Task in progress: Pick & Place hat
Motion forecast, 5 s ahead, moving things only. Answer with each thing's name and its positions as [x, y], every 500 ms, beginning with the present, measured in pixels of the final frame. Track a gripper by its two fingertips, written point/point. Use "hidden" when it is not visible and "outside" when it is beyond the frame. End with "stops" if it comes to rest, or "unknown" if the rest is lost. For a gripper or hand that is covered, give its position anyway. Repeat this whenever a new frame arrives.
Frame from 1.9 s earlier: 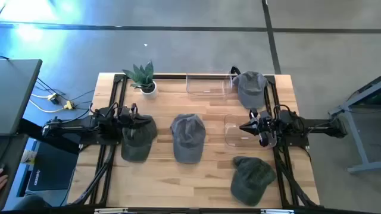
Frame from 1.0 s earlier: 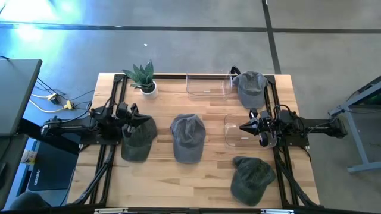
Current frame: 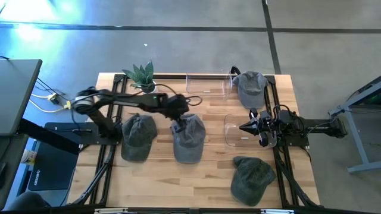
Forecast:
gray baseball cap: [188, 138] [195, 144] [202, 150] [201, 151] [206, 146] [203, 149] [208, 155] [221, 160] [225, 161] [221, 158] [216, 155]
robot's left gripper: [183, 115]/[187, 125] [188, 133]/[189, 138] [195, 151]/[195, 151] [198, 145]/[198, 145] [202, 141]/[202, 141] [204, 139]/[204, 139] [200, 140]/[200, 140] [210, 149]/[207, 153] [208, 160]/[201, 163] [207, 156]/[207, 156] [207, 156]/[207, 156]
robot's right gripper: [239, 128]/[239, 128] [239, 128]/[239, 128] [239, 127]/[239, 127] [249, 106]/[249, 106] [237, 116]/[235, 114] [215, 141]/[211, 131] [223, 154]/[223, 153] [234, 152]/[234, 152] [244, 147]/[244, 147] [247, 147]/[246, 147] [240, 147]/[229, 139]

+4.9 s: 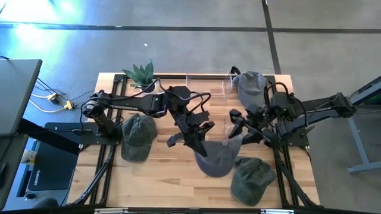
gray baseball cap: [218, 155] [211, 155] [205, 156] [211, 154] [211, 130] [206, 98] [209, 74] [211, 77] [212, 83] [212, 83] [208, 84]
robot's left gripper: [207, 156]/[207, 156] [203, 154]/[203, 154] [201, 151]/[201, 151] [197, 150]/[197, 150] [197, 127]/[197, 127] [197, 91]/[197, 91] [201, 72]/[201, 72] [201, 78]/[201, 78] [201, 80]/[200, 83] [202, 84]/[202, 85] [199, 80]/[199, 80]
robot's right gripper: [238, 145]/[230, 139] [247, 159]/[235, 152] [230, 154]/[221, 145] [236, 158]/[235, 158] [225, 131]/[225, 131] [214, 92]/[214, 92] [213, 67]/[213, 67] [215, 73]/[215, 72] [217, 80]/[217, 80] [220, 79]/[220, 79] [222, 78]/[222, 75]

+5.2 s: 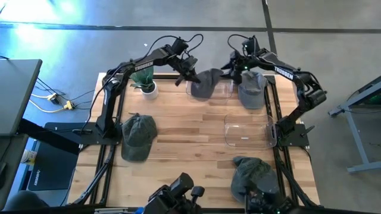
gray baseball cap: [206, 84] [207, 87] [208, 88] [213, 90] [208, 89] [208, 87] [211, 87] stops
robot's left gripper: [200, 82]/[200, 82] [203, 85]/[203, 85] [202, 81]/[201, 82] [209, 83]/[205, 89] [205, 89]/[203, 90] [205, 82]/[204, 84] [203, 76]/[202, 81] [202, 67]/[202, 73] [197, 64]/[198, 71] [193, 64]/[195, 70] [196, 69]/[198, 76]
robot's right gripper: [220, 76]/[220, 69] [214, 83]/[212, 77] [216, 88]/[215, 87] [215, 87]/[215, 86] [217, 85]/[217, 85] [216, 85]/[216, 85] [216, 80]/[216, 80] [213, 76]/[214, 75] [216, 65]/[218, 60] [227, 80]/[230, 76] [224, 75]/[227, 71]

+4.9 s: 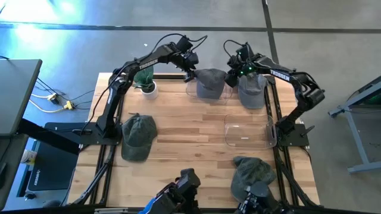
dark green baseball cap: [252, 180] [252, 180] [252, 180] [252, 180] [252, 180] [252, 180] [252, 180] [249, 176] [246, 180] [233, 188] [238, 185]
robot's left gripper: [195, 69]/[197, 76] [193, 67]/[195, 74] [194, 63]/[197, 70] [210, 89]/[210, 98] [212, 127]/[213, 137] [210, 136]/[211, 146] [211, 136]/[212, 146] [214, 141]/[215, 151] [215, 141]/[217, 152] [224, 152]/[222, 164] [238, 161]/[235, 172]
robot's right gripper: [225, 77]/[228, 73] [225, 72]/[228, 68] [232, 72]/[235, 68] [237, 107]/[239, 104] [256, 161]/[257, 156] [276, 184]/[278, 179] [267, 173]/[270, 166] [264, 169]/[269, 162] [262, 171]/[264, 167] [251, 182]/[251, 181] [243, 178]/[243, 178]

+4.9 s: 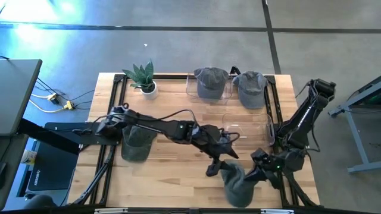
dark green baseball cap: [239, 184] [237, 185] [240, 185] [228, 185] [216, 185] [218, 183] [219, 181] [221, 180] [221, 184] [230, 186] [242, 181]
robot's left gripper: [238, 159]/[236, 171] [240, 163]/[237, 174] [239, 166]/[235, 176] [227, 175]/[227, 175] [219, 179]/[219, 179] [219, 177]/[219, 177] [219, 177]/[219, 177] [220, 177]/[219, 177] [221, 176]/[221, 177] [229, 178]/[223, 181] [237, 174]/[230, 180]
robot's right gripper: [245, 180]/[245, 180] [243, 177]/[243, 177] [244, 177]/[244, 177] [252, 182]/[252, 182] [246, 177]/[243, 172] [251, 182]/[242, 171] [253, 178]/[243, 167] [249, 185]/[238, 176] [252, 190]/[251, 189] [249, 189]/[248, 189] [249, 183]/[249, 183]

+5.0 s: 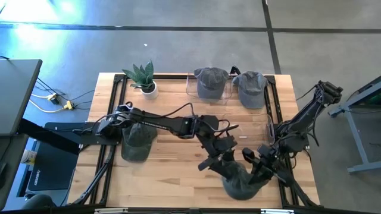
dark green baseball cap: [242, 181] [239, 189] [242, 181] [241, 182] [241, 183] [237, 185] [225, 186] [229, 176] [231, 173] [243, 147] [254, 128]
robot's left gripper: [237, 174]/[230, 180] [221, 181]/[216, 183] [229, 164]/[223, 167] [244, 166]/[235, 178] [239, 175]/[231, 183] [227, 183]/[224, 184] [224, 184]/[224, 184] [232, 174]/[232, 174] [234, 170]/[233, 171] [226, 137]/[224, 138] [225, 123]/[223, 126]
robot's right gripper: [249, 183]/[249, 183] [258, 186]/[258, 186] [258, 186]/[258, 186] [255, 185]/[255, 185] [255, 184]/[255, 184] [258, 189]/[258, 188] [252, 185]/[248, 182] [245, 180]/[238, 171] [241, 175]/[241, 174] [251, 150]/[251, 150] [259, 127]/[259, 127]

